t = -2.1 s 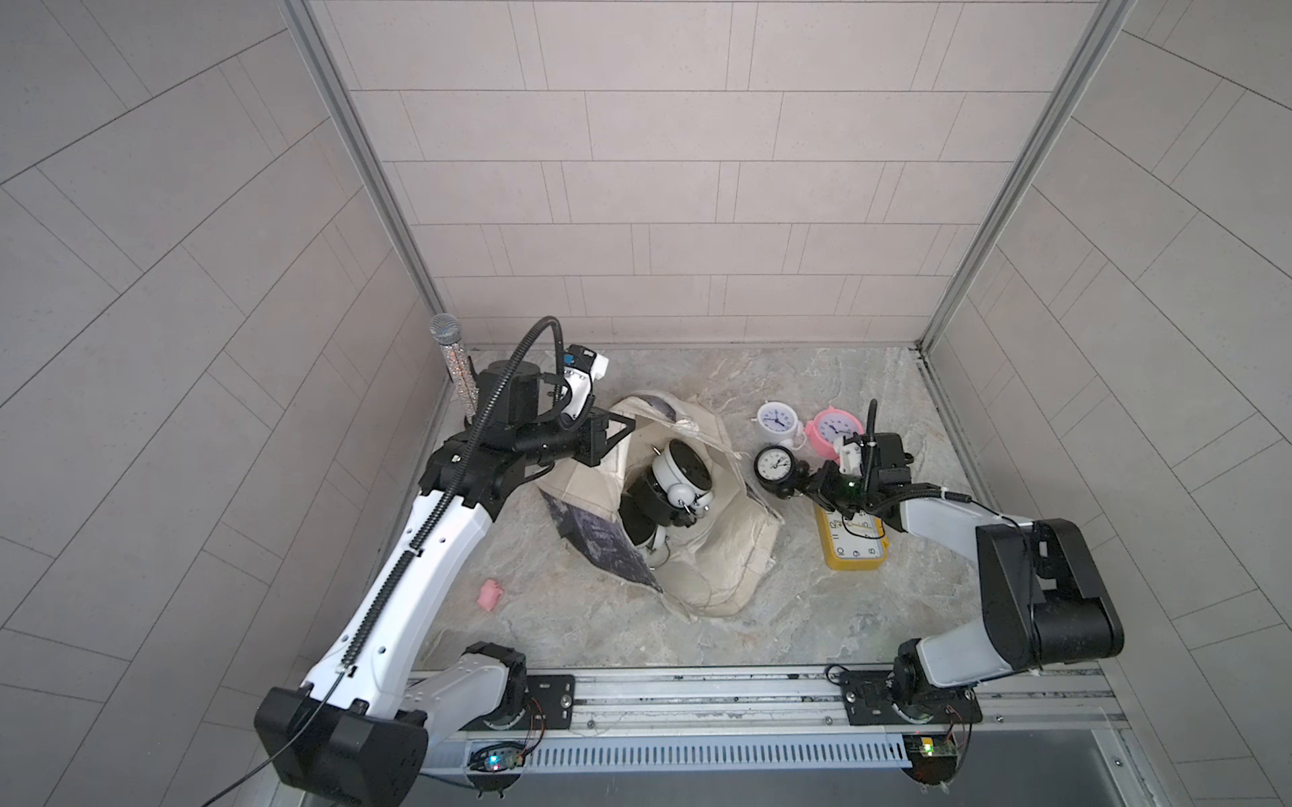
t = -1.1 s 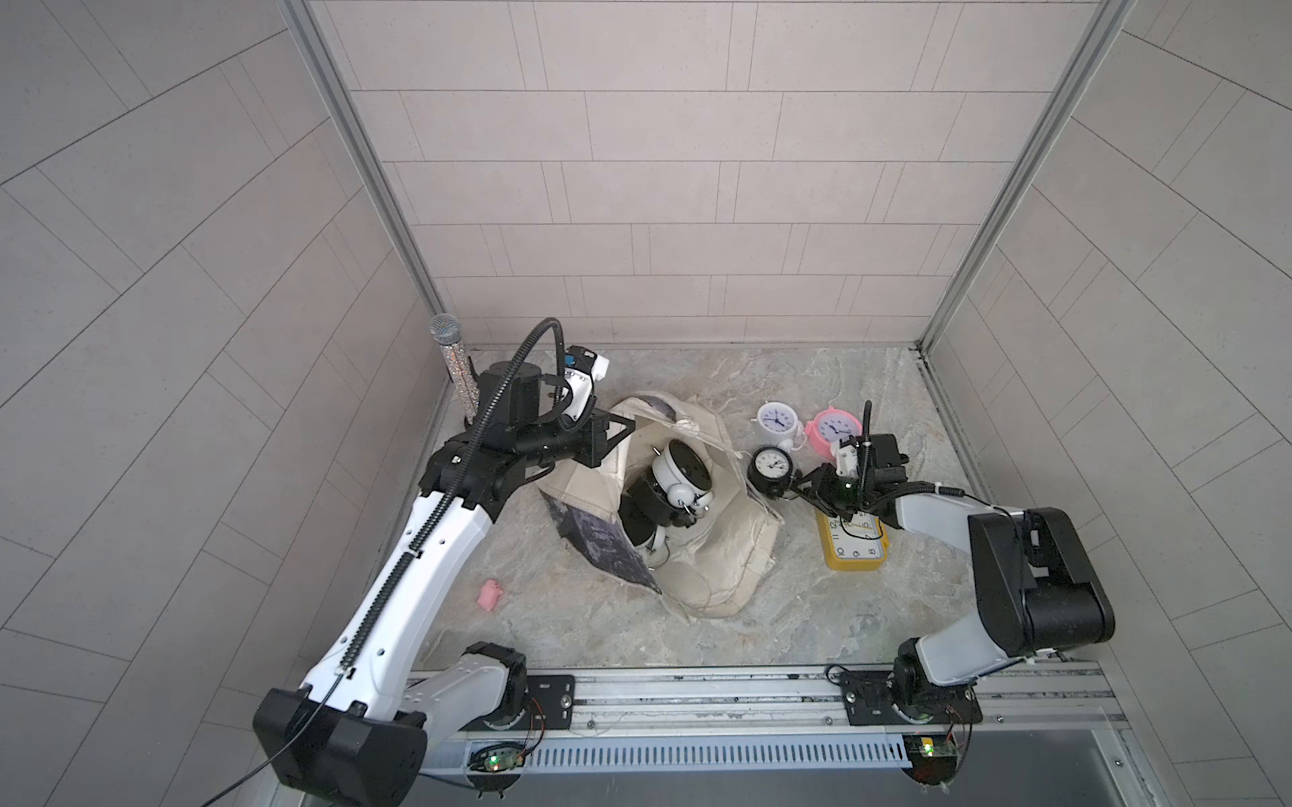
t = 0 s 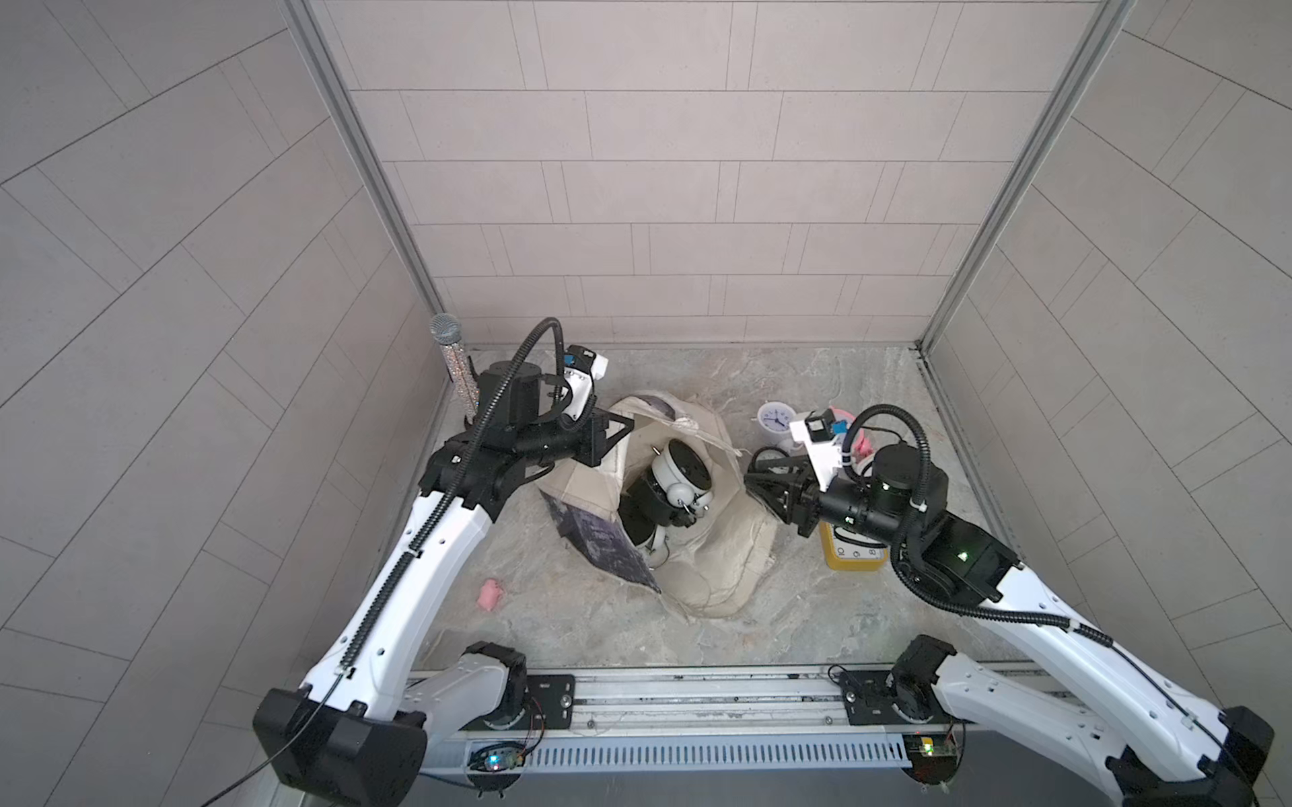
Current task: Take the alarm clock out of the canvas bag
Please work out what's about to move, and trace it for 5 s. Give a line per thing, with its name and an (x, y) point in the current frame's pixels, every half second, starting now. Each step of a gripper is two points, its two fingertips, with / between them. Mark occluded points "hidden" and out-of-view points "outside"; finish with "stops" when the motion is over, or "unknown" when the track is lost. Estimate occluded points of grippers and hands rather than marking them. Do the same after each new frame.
right gripper: (749, 468)/(743, 482) (692, 504)/(688, 526) (663, 510)/(660, 534) (665, 488)/(656, 509) (668, 484)/(656, 503) (670, 482)/(656, 500) (672, 478)/(658, 497) (672, 478)/(660, 494) (672, 478)/(662, 492) (678, 486)/(672, 500) (699, 490)/(693, 504)

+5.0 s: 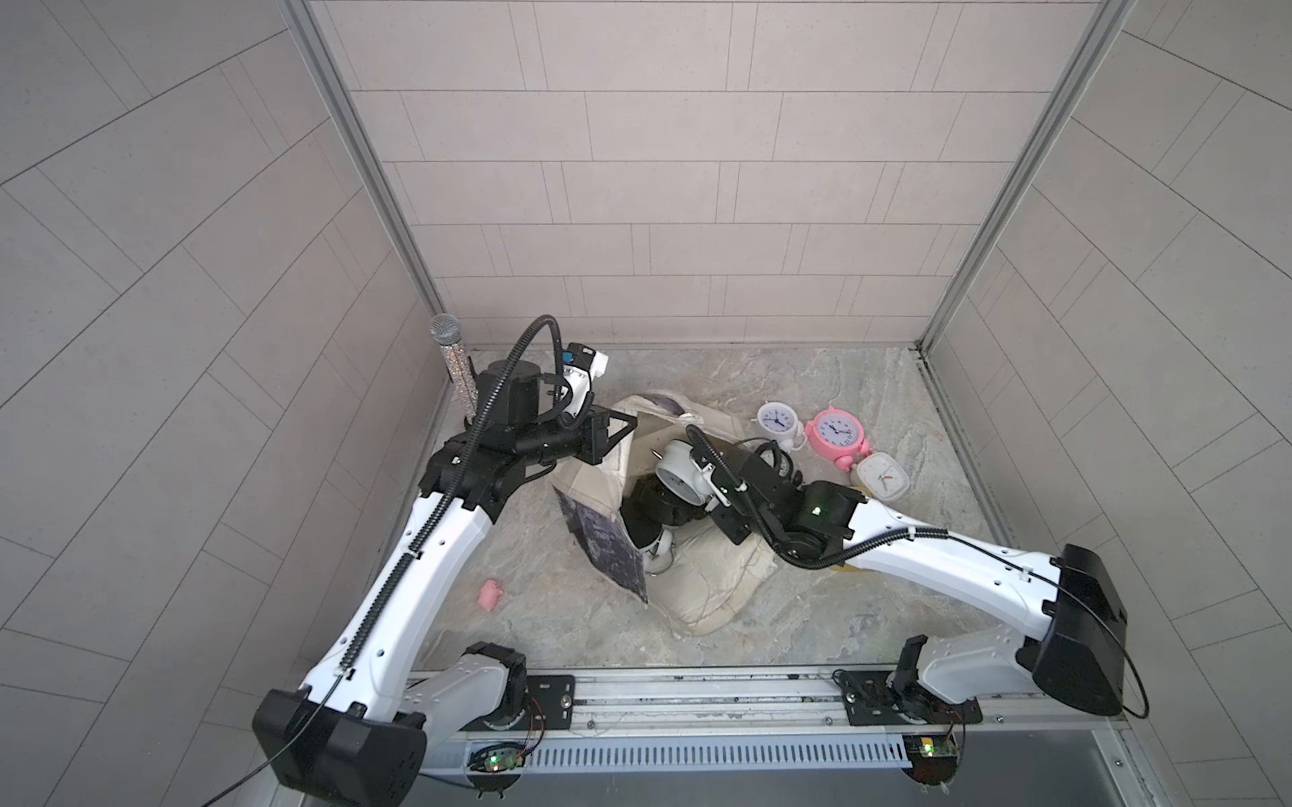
large white twin-bell alarm clock: (686, 472) (689, 472) (680, 473) (675, 473) (690, 465) (706, 457) (791, 401) (842, 412) (791, 502) (781, 543) (781, 539)
left gripper: (638, 418)/(638, 424) (640, 418)/(640, 424) (639, 418)/(639, 424) (638, 418)/(638, 424) (638, 418)/(638, 424) (638, 418)/(638, 424) (638, 418)/(638, 424) (622, 416)/(622, 422) (612, 418)/(612, 424) stops
right gripper: (701, 490)/(694, 504) (708, 493)/(702, 507) (696, 498)/(690, 512) (692, 498)/(686, 512) (720, 486)/(714, 499) (747, 474)/(741, 487) (827, 433)/(821, 444) (865, 440)/(861, 452) (816, 516)/(812, 525) (803, 555)/(797, 563) (803, 553)/(799, 561)

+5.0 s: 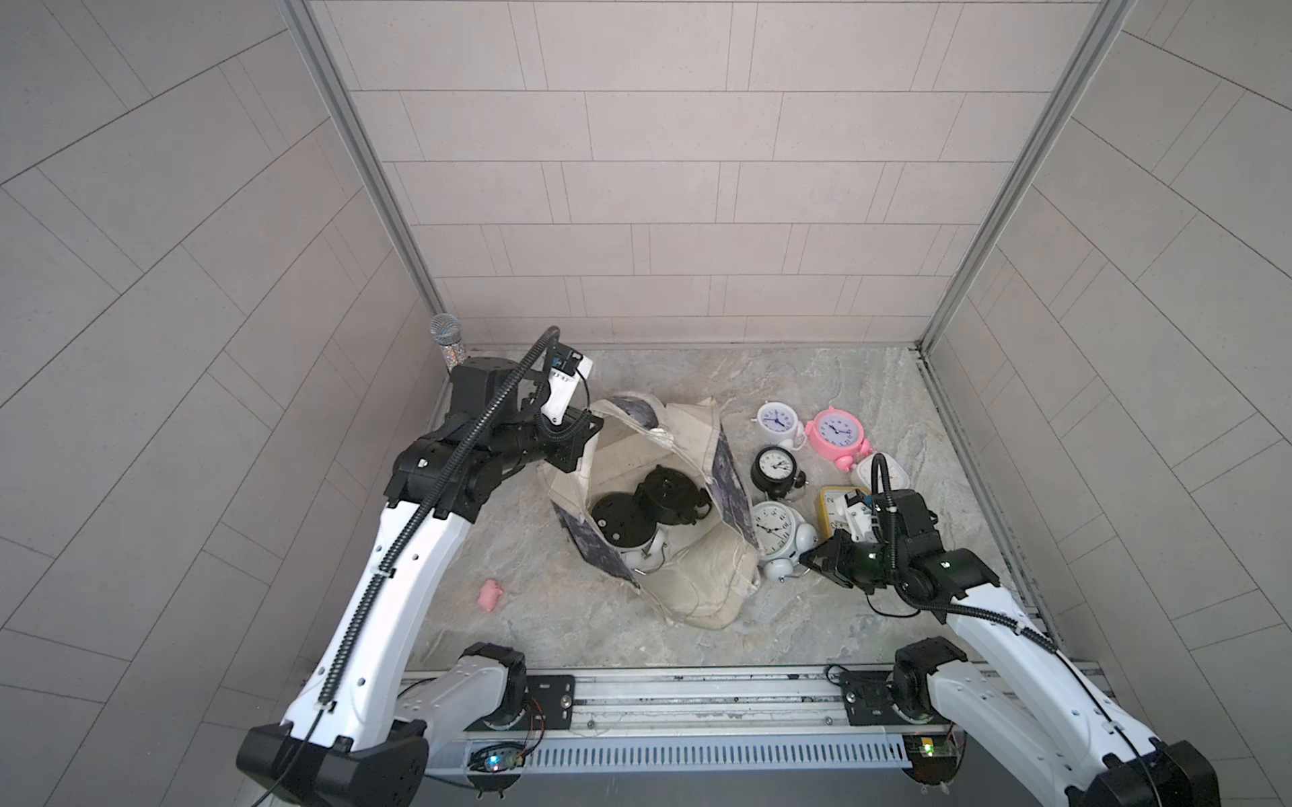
right gripper: (803, 553)/(799, 561) (808, 557)/(802, 565) (813, 559)/(807, 568) (817, 559)/(811, 570) (820, 559)/(814, 571) (824, 524)/(819, 535) (783, 512)/(779, 525) (711, 531)/(709, 549) (649, 548)/(647, 570) (642, 531)/(637, 555) (651, 508)/(642, 530)

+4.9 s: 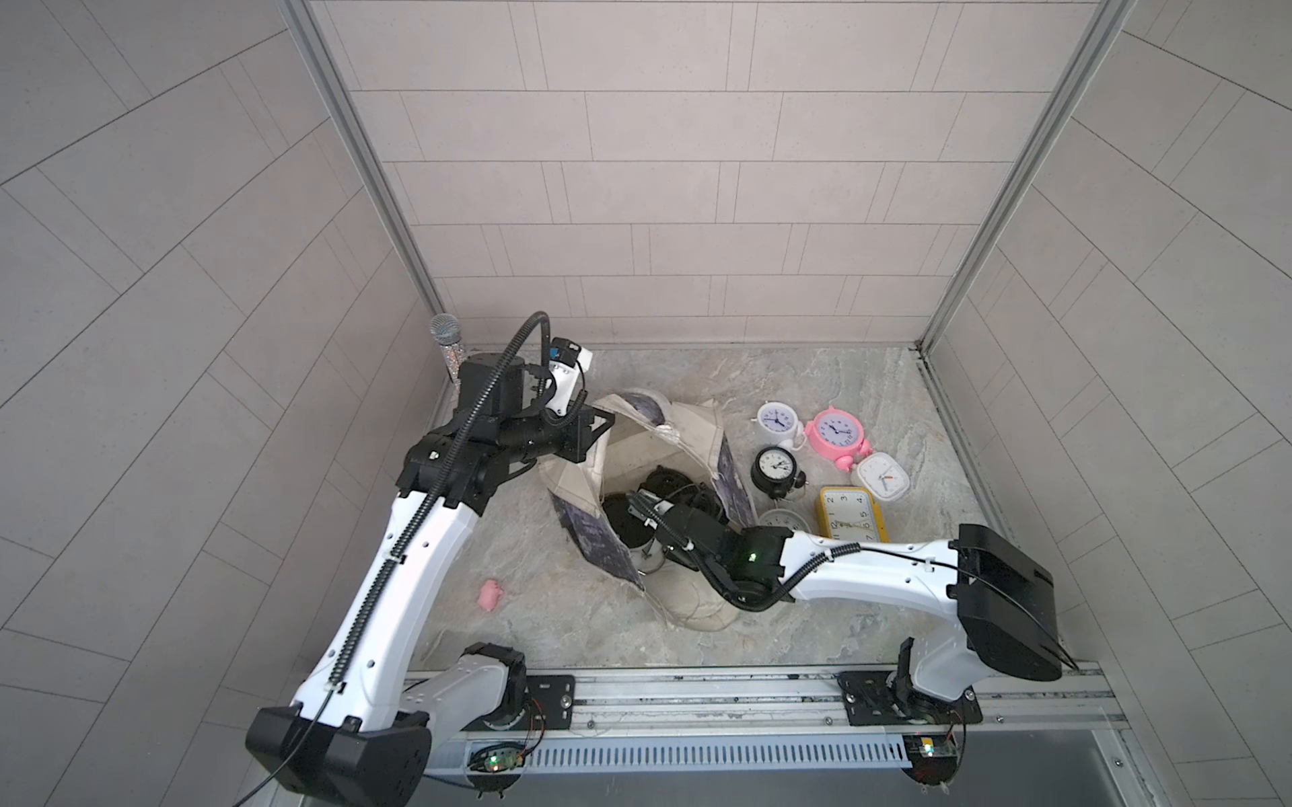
large black alarm clock: (672, 494) (676, 494) (678, 494) (680, 492) (680, 489) (680, 486) (679, 486) (683, 489) (708, 479) (739, 454) (739, 433)
right gripper: (650, 510)/(642, 533) (654, 498)/(642, 518) (664, 488)/(650, 506) (668, 488)/(658, 502) (676, 491)/(667, 505) (684, 494)/(677, 507) (689, 498)/(683, 510) (701, 504)/(695, 516) (730, 504)/(724, 516) (756, 487)/(750, 497) (753, 459)/(747, 469)

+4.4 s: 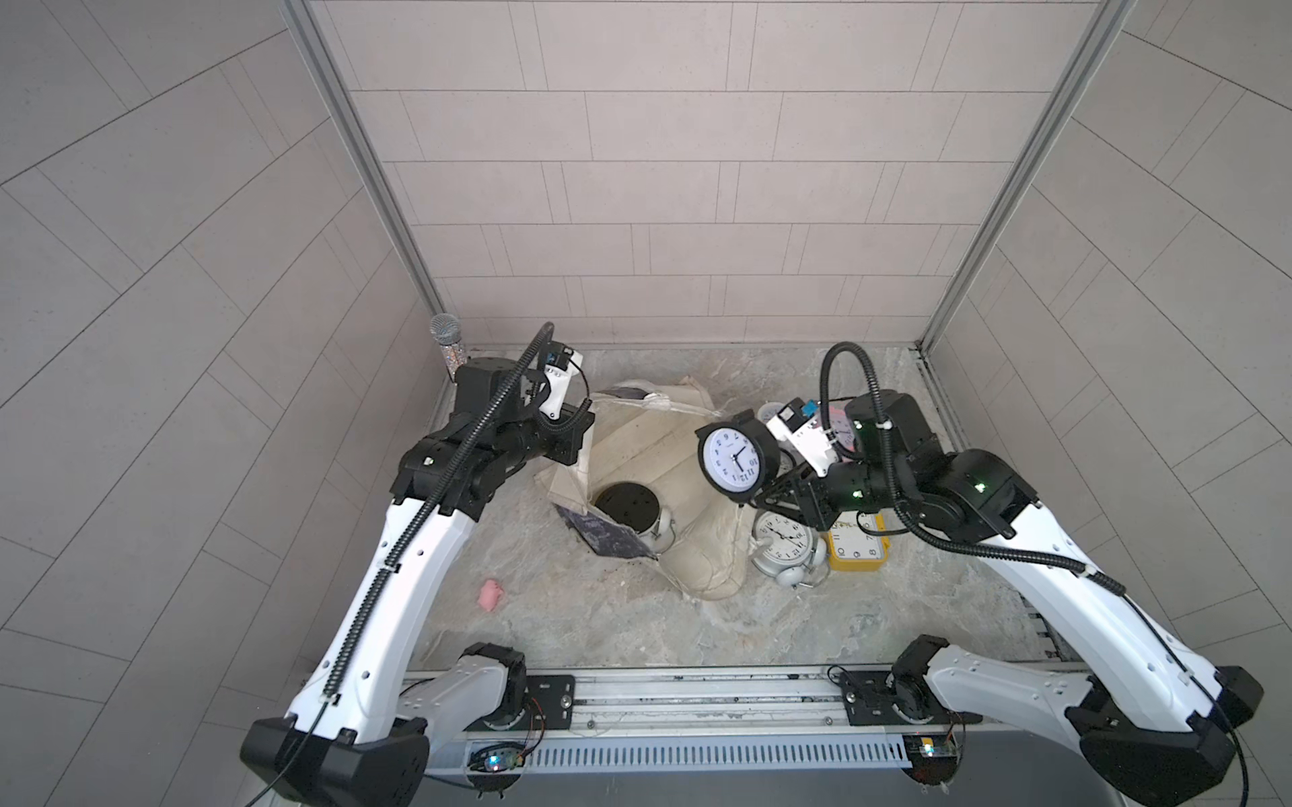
large black alarm clock: (739, 458) (739, 437) (739, 416) (731, 410) (719, 419) stops
right gripper: (757, 492)/(751, 502) (754, 464)/(748, 474) (751, 436)/(745, 446) (743, 425)/(737, 435) (732, 433)/(728, 443) (733, 434)/(729, 444) stops

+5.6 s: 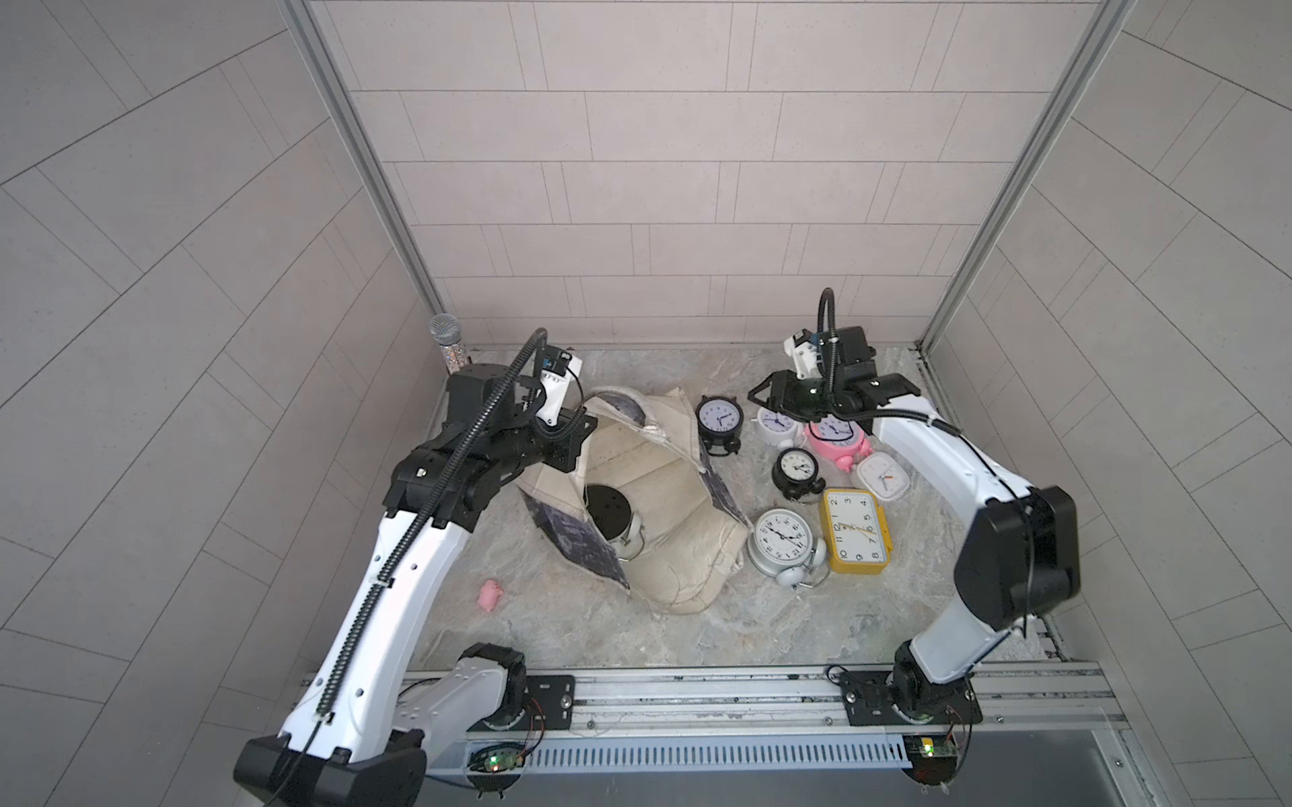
right gripper: (751, 387)/(747, 397) (763, 412)/(747, 432) (686, 525)/(680, 555) (670, 531)/(666, 558) (654, 537)/(651, 561) (653, 534)/(652, 556) (661, 528)/(664, 549) (643, 538)/(645, 563) (625, 541)/(623, 567) (616, 535)/(614, 561) (618, 528)/(617, 554)

